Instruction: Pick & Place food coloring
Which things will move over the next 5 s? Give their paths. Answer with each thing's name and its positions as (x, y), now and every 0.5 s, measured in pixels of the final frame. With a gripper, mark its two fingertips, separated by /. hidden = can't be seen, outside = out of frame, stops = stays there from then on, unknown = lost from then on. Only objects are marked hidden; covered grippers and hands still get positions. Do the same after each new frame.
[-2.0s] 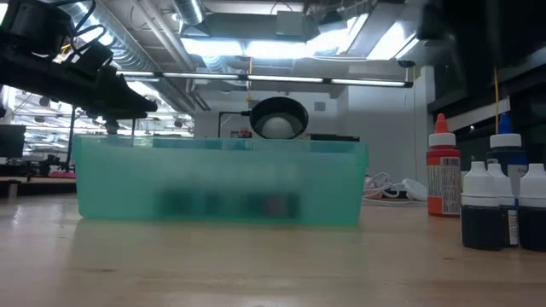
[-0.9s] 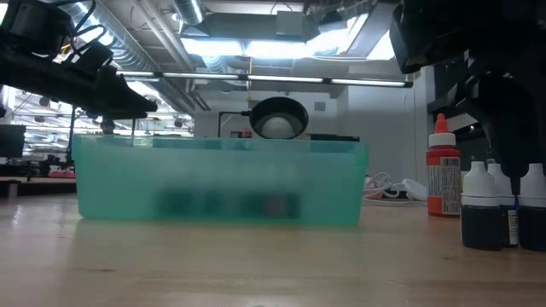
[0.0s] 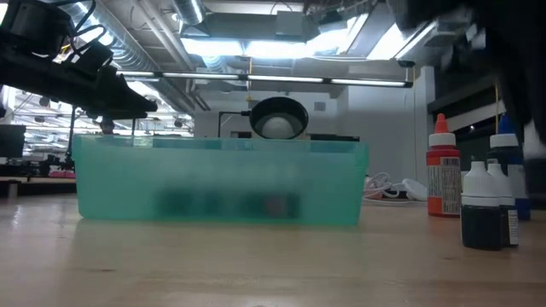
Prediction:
small dark bottle with white cap: (538, 159) (436, 53) (340, 81) (321, 129) (305, 165) (304, 185) (291, 194) stops
robot's right gripper: (496, 198)/(486, 195) (403, 72)/(400, 77) (322, 88)/(323, 91) (288, 134)/(290, 134) (284, 165)/(286, 165) (276, 184)/(279, 183) (272, 195)/(276, 194) (271, 189)/(280, 188) (274, 145)/(282, 149) (309, 87)/(311, 107) (491, 112)/(420, 125)

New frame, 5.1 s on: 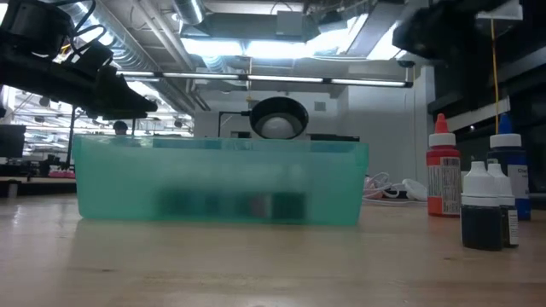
small barcoded bottle with white cap: (499, 206) (499, 206) (499, 206) (496, 186) (489, 136) (414, 86) (296, 96) (280, 157) hidden hidden hidden
robot's right gripper: (518, 134)/(434, 142) (510, 209)/(427, 195) (480, 241)/(407, 219) (470, 251)/(413, 232) (455, 223)/(440, 219) (392, 78)/(384, 82) (264, 108)/(265, 110) (253, 171)/(254, 171) (253, 190)/(255, 189) (256, 191)/(259, 190) (262, 147)/(264, 147)

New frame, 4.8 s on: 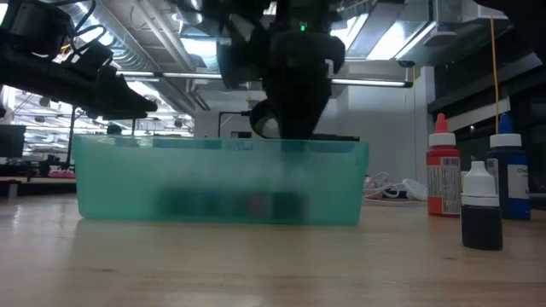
small dark bottle with white cap: (481, 207) (481, 207) (481, 207) (481, 207) (481, 207) (482, 208) (483, 208) (480, 206) (485, 197) (454, 186) (370, 172)
robot's right gripper: (268, 180)/(269, 178) (281, 118)/(280, 120) (454, 124)/(392, 138) (535, 197)/(431, 194) (470, 244)/(389, 226) (455, 262)/(411, 248) (439, 256)/(412, 248) (424, 238)/(390, 230) (419, 244)/(401, 240) (398, 179)/(385, 179) (290, 85)/(287, 89)

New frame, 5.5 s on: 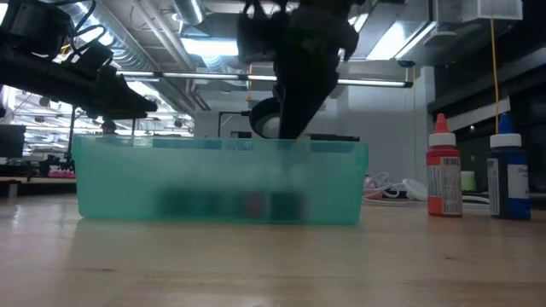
small dark bottle with white cap: (286, 159) (290, 179) hidden hidden hidden hidden hidden hidden hidden hidden hidden
robot's right gripper: (262, 155)/(263, 156) (263, 188)/(264, 187) (263, 188)/(266, 187) (274, 142)/(279, 146) (318, 80)/(326, 95) (370, 90)/(381, 98) (412, 119)/(423, 123) (409, 145)/(423, 147) (416, 165)/(428, 164) (418, 164)/(427, 164) (418, 160)/(423, 161)

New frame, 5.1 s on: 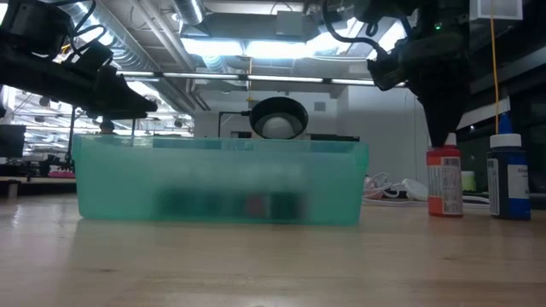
red food coloring bottle: (444, 169) (446, 135) (410, 101) (353, 91) (290, 98) (243, 111) (222, 134) (205, 154) (202, 162) stops
robot's right gripper: (418, 160)/(424, 161) (426, 133)/(427, 135) (404, 88)/(402, 92) (334, 70)/(335, 75) (267, 75)/(271, 80) (225, 96)/(229, 99) (198, 118)/(204, 119) (196, 132)/(204, 133) (197, 130)/(207, 131) (215, 114)/(231, 117) (310, 103)/(332, 110)

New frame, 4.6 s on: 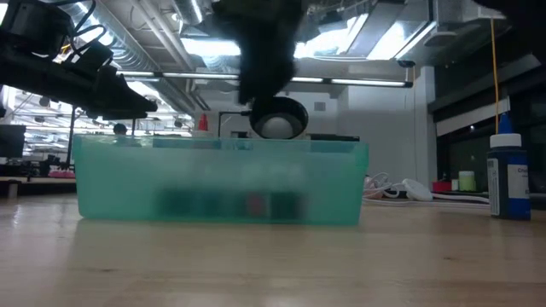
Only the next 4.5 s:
blue food coloring bottle: (508, 170) (508, 170) (508, 170) (508, 170) (508, 170) (508, 170) (512, 170) (460, 149) (403, 128) (363, 114)
robot's right gripper: (224, 110)/(241, 114) (321, 103)/(344, 111) (388, 124)/(417, 129) (430, 146)/(463, 149) (455, 160)/(492, 164) (466, 160)/(495, 164) (485, 161)/(502, 163) (465, 146)/(476, 148) (393, 117)/(400, 120) (337, 93)/(343, 97)

